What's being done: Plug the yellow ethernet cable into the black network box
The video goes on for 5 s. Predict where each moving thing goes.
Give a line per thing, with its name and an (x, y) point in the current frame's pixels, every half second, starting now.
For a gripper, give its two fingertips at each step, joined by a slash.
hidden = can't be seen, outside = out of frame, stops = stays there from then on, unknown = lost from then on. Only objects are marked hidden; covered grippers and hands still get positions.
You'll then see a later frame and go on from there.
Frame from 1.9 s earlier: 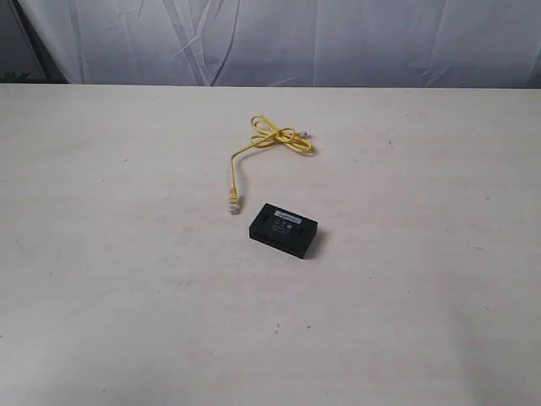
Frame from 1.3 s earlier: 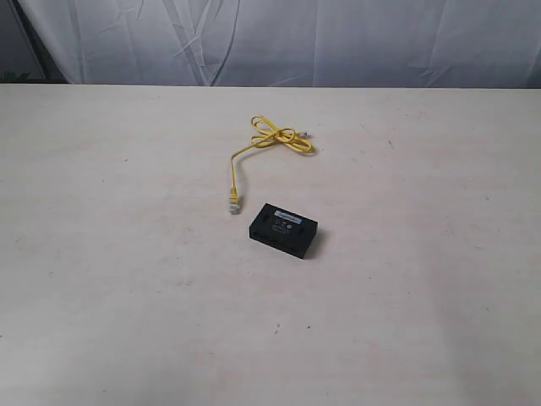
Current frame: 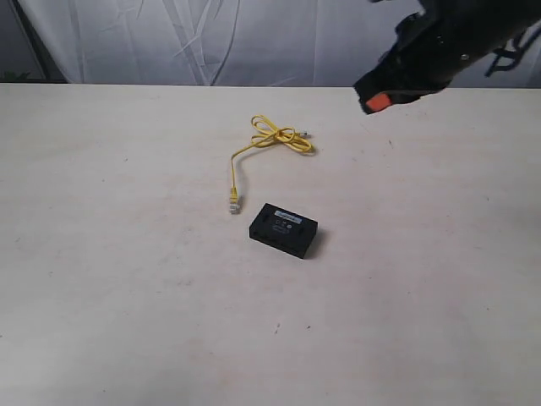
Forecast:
black network box: (283, 230) (283, 230) (283, 230) (285, 232) (309, 241) (314, 244) stops
robot's left gripper: outside outside outside outside outside outside (16, 158)/(17, 158) (43, 175)/(43, 175) (45, 175)/(46, 175) (45, 173)/(45, 173) (114, 170)/(114, 171)
robot's right gripper: (363, 105)/(363, 105) (267, 154)/(267, 154) (244, 199)/(244, 199) (255, 214)/(255, 214) (281, 222)/(281, 222) (321, 169)/(321, 169) (354, 230)/(354, 230) (342, 235)/(342, 235) (330, 223)/(330, 223) (336, 223)/(336, 223) (337, 223)/(337, 223)

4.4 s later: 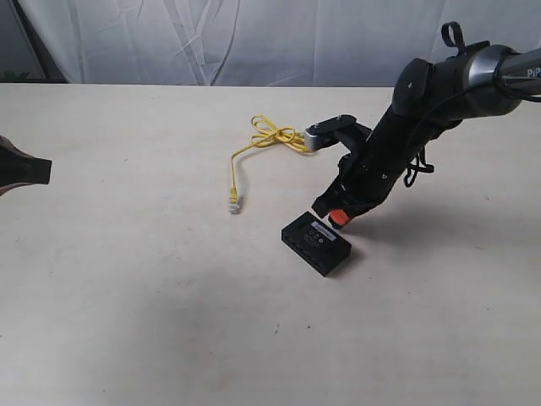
yellow ethernet cable: (271, 146) (271, 146) (271, 146) (271, 146) (271, 146) (271, 146) (271, 146) (271, 146) (254, 147) (205, 152) (160, 189)
robot's left gripper: (45, 173)/(45, 173) (96, 183)/(97, 183) (176, 159)/(176, 159) (210, 161)/(198, 190) (229, 158)/(216, 184) (240, 167)/(224, 191) (242, 179)/(222, 199) (244, 185)/(223, 205) (240, 197)/(233, 203) (233, 173)/(229, 182) (203, 184)/(202, 194)

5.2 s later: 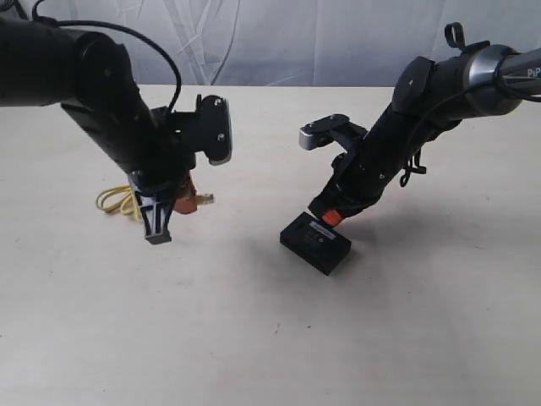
yellow ethernet cable: (142, 203) (133, 248) (135, 278) (144, 278) (157, 267) (161, 266) (166, 265) (167, 265) (168, 265) (172, 265) (172, 265)
black network box: (315, 243) (314, 245) (312, 247) (309, 250) stops
robot's left gripper: (193, 203)/(193, 213) (196, 259)/(198, 270) (210, 286)/(215, 296) (232, 286)/(236, 296) (254, 277)/(258, 287) (260, 273)/(264, 282) (266, 266)/(271, 274) (268, 266)/(273, 275) (266, 271)/(271, 280) (269, 279)/(274, 287) (270, 277)/(276, 285)
robot's right gripper: (324, 223)/(324, 223) (327, 232)/(327, 232) (328, 236)/(328, 236) (326, 240)/(326, 240) (325, 238)/(325, 238) (324, 237)/(324, 237) (327, 230)/(327, 230) (320, 229)/(320, 229) (331, 241)/(331, 241) (322, 240)/(322, 240) (322, 243)/(322, 243)

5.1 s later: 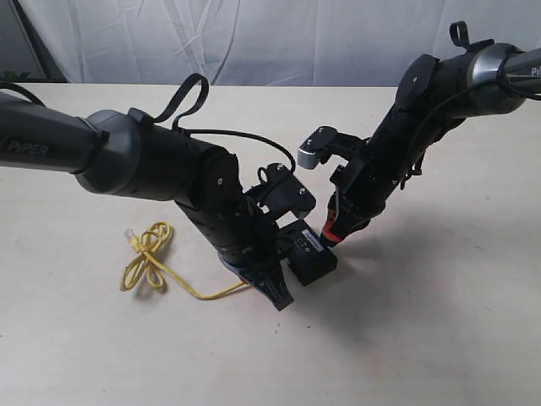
robot's left gripper: (270, 277)/(276, 285) (265, 272)/(270, 280) (262, 276)/(266, 285) (248, 276)/(253, 284) (266, 273)/(271, 280) (261, 264)/(267, 272) (262, 279)/(267, 287) (269, 267)/(274, 274) (268, 269)/(273, 276) (260, 267)/(265, 275) (268, 268)/(273, 275)
robot's right gripper: (323, 244)/(323, 244) (319, 243)/(319, 243) (317, 240)/(317, 240) (316, 239)/(316, 239) stops

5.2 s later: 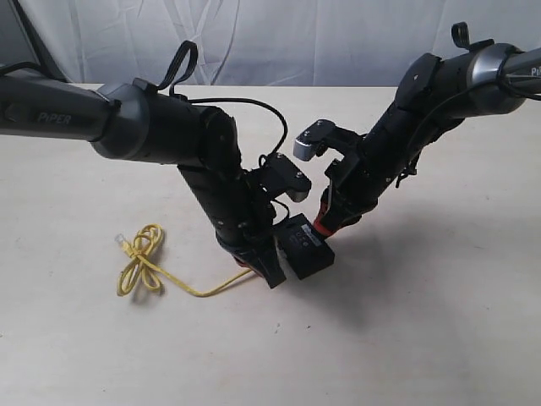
robot's left gripper: (268, 268)/(272, 275) (263, 266)/(268, 274) (265, 260)/(269, 268) (250, 268)/(254, 276) (258, 267)/(262, 275) (253, 264)/(257, 272) (257, 270)/(262, 277) (259, 270)/(264, 277) (260, 266)/(265, 273) (263, 267)/(268, 274) (259, 256)/(264, 263)
robot's right gripper: (314, 237)/(314, 237) (318, 237)/(318, 237) (316, 225)/(316, 225) (310, 235)/(310, 235) (306, 234)/(306, 234) (310, 239)/(310, 239) stops

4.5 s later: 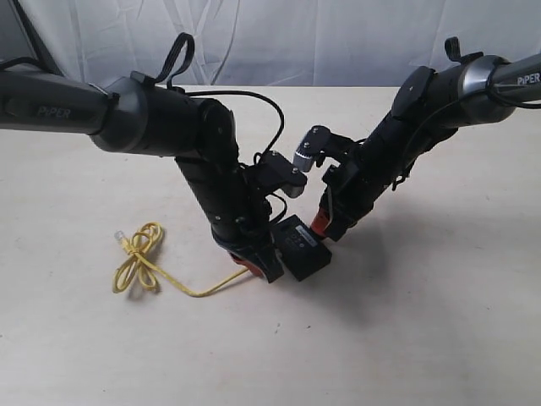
robot's left gripper: (263, 267)/(268, 274) (259, 256)/(264, 263) (253, 256)/(259, 263) (249, 257)/(253, 265) (256, 266)/(260, 274) (261, 268)/(266, 275) (255, 272)/(260, 279) (260, 273)/(265, 280) (259, 274)/(265, 281) (253, 282)/(258, 288) (265, 280)/(271, 286)

